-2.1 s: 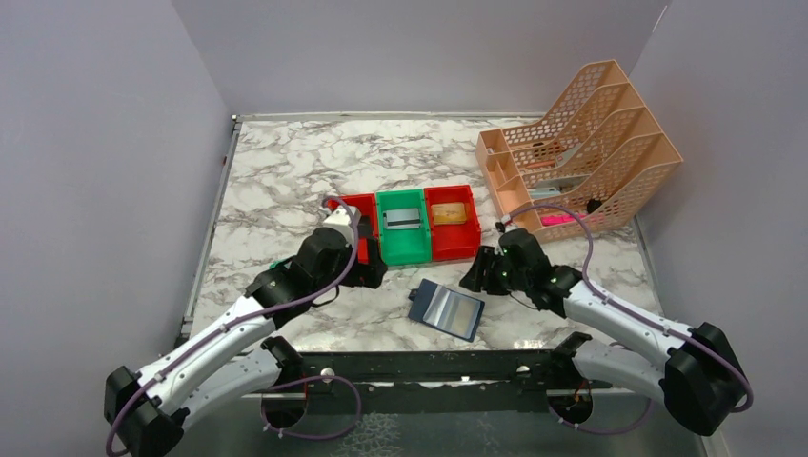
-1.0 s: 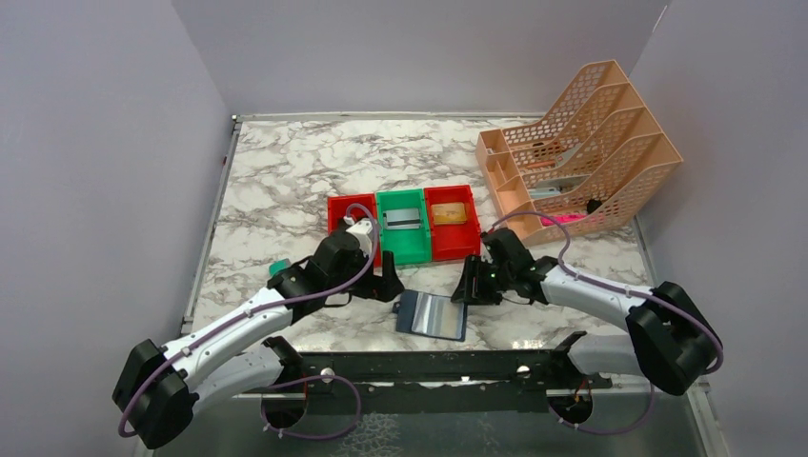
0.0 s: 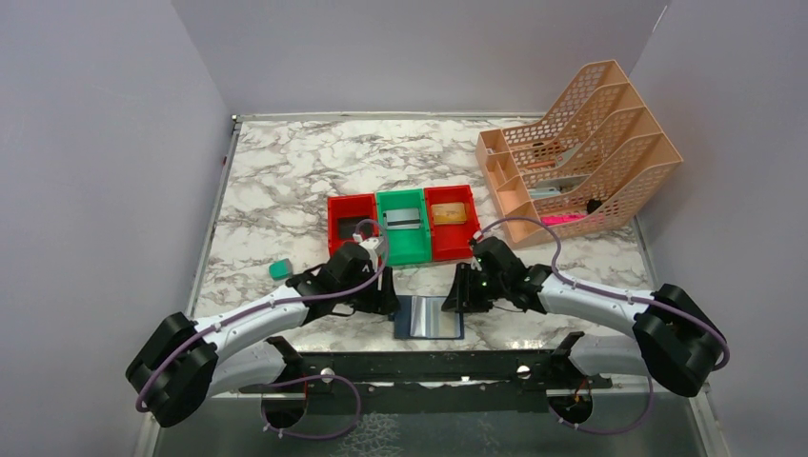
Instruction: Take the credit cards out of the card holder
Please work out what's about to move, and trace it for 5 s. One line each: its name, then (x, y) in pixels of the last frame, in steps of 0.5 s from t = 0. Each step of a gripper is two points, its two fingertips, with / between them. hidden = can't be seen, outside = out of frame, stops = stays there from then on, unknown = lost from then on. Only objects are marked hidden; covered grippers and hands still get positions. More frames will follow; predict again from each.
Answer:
robot's left gripper: (382, 303)/(400, 306) (391, 306)/(398, 308) (394, 306)/(398, 307) (396, 307)/(398, 307) (397, 307)/(398, 307) (398, 307)/(398, 307) (400, 306)/(400, 306) (385, 305)/(402, 308) (384, 308)/(402, 310) (392, 311)/(398, 311) (395, 311)/(395, 311)

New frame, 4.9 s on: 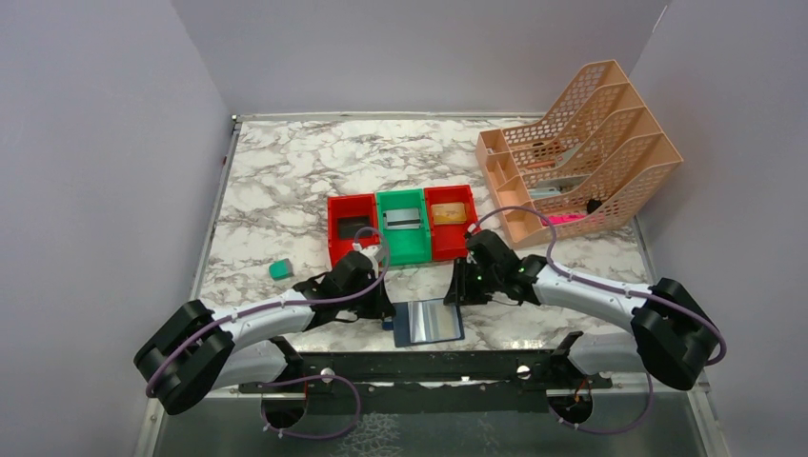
gold card with black stripe: hidden hidden (441, 322) (437, 322) (434, 321) (434, 320) (434, 319) (431, 319) stops
robot's left gripper: (395, 311)/(395, 311) (395, 311)/(395, 311) (395, 311)/(395, 311) (395, 311)/(395, 311) (393, 311)/(393, 311) (383, 295)/(394, 296) (409, 308)/(421, 310) (413, 320)/(420, 320) (418, 318)/(421, 318) (419, 318)/(419, 318) (416, 314)/(416, 314)
robot's right gripper: (445, 302)/(454, 303) (439, 307)/(447, 307) (437, 307)/(443, 308) (429, 309)/(439, 309) (432, 307)/(445, 308) (438, 302)/(447, 302) (437, 308)/(442, 308) (435, 308)/(439, 309) stops

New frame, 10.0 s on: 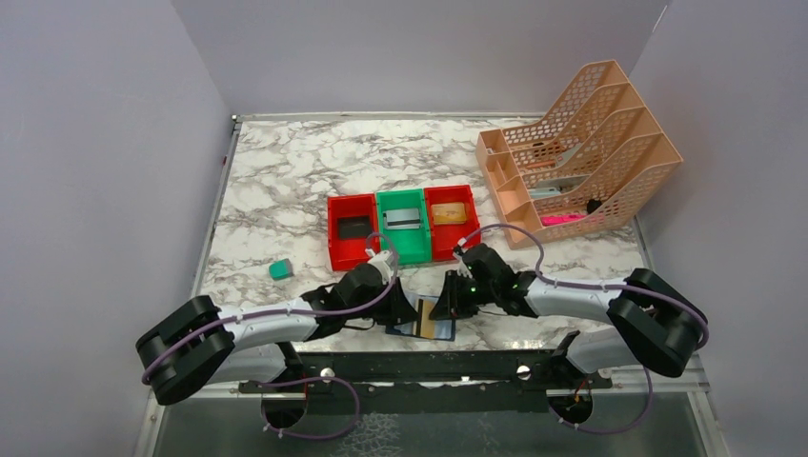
gold card with black stripe: (424, 318) (424, 317) (414, 303) (411, 293) (413, 283) (420, 280) (427, 278) (427, 279) (429, 279) (446, 255) (463, 231)
robot's left gripper: (417, 316)/(419, 316) (421, 316)/(422, 316) (412, 304)/(412, 304) (407, 294)/(407, 294) (408, 278)/(408, 278) (419, 281)/(419, 281) (422, 279)/(422, 279) (423, 279)/(423, 279) (424, 279)/(424, 279) (406, 279)/(425, 281) (361, 255)/(397, 261)
robot's right gripper: (432, 315)/(436, 316) (429, 313)/(433, 314) (437, 304)/(442, 304) (437, 278)/(459, 277) (434, 271)/(450, 271) (425, 277)/(428, 277) (428, 280)/(428, 279) (432, 279)/(432, 279) (432, 280)/(432, 280) (438, 264)/(438, 264) (465, 228)/(465, 228)

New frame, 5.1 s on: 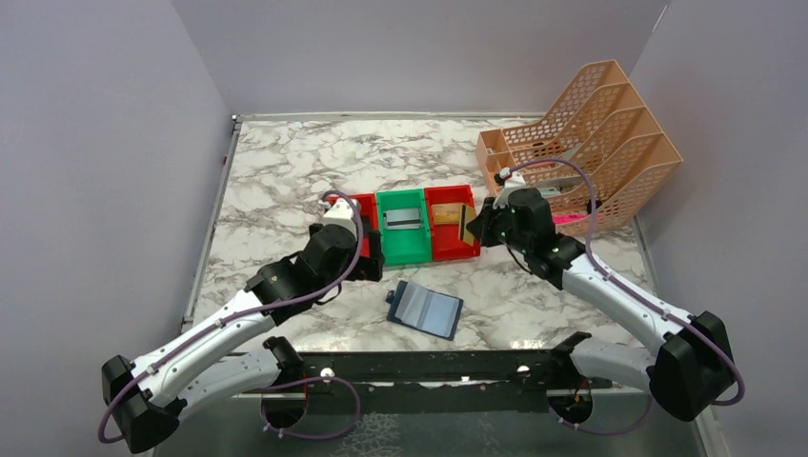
gold card with black stripe: (467, 225) (461, 217) (451, 215) hidden hidden hidden hidden hidden hidden hidden (448, 208)
robot's left gripper: (344, 251)/(381, 256) (303, 247)/(343, 245) stops
robot's right gripper: (469, 225)/(469, 225) (464, 223)/(464, 223) (458, 205)/(458, 205) (455, 203)/(456, 202) (449, 202)/(449, 202) (447, 206)/(448, 205) (443, 211)/(445, 203) (443, 213)/(446, 202) (439, 207)/(445, 194) (411, 249)/(419, 241) (383, 280)/(393, 275)

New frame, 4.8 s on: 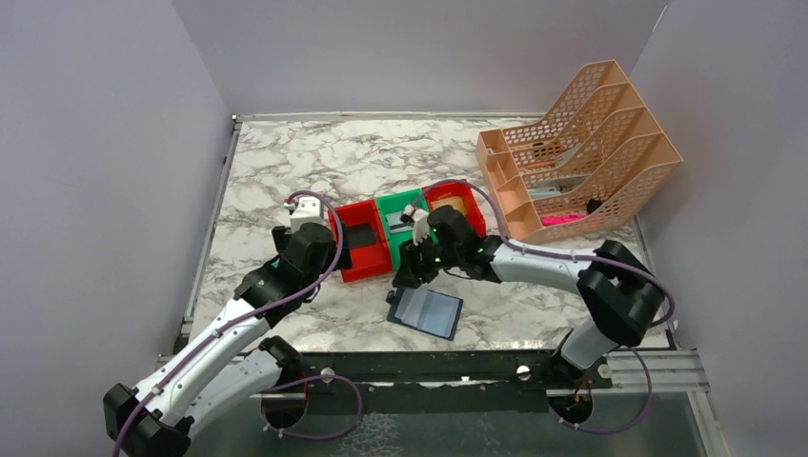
robot's left gripper: (303, 248)/(342, 245) (302, 247)/(341, 244) (302, 247)/(341, 244) (310, 249)/(349, 248) (368, 272)/(394, 276) (381, 292)/(400, 296) (393, 306)/(400, 307) (396, 308)/(398, 308) stops
robot's right gripper: (394, 283)/(401, 277) (381, 276)/(391, 272) (371, 273)/(382, 269) (412, 285)/(439, 282) (438, 307)/(453, 309) (430, 309)/(444, 311) (428, 305)/(443, 307) (432, 309)/(447, 312) (427, 309)/(441, 312) (417, 302)/(430, 305) (423, 303)/(441, 308)

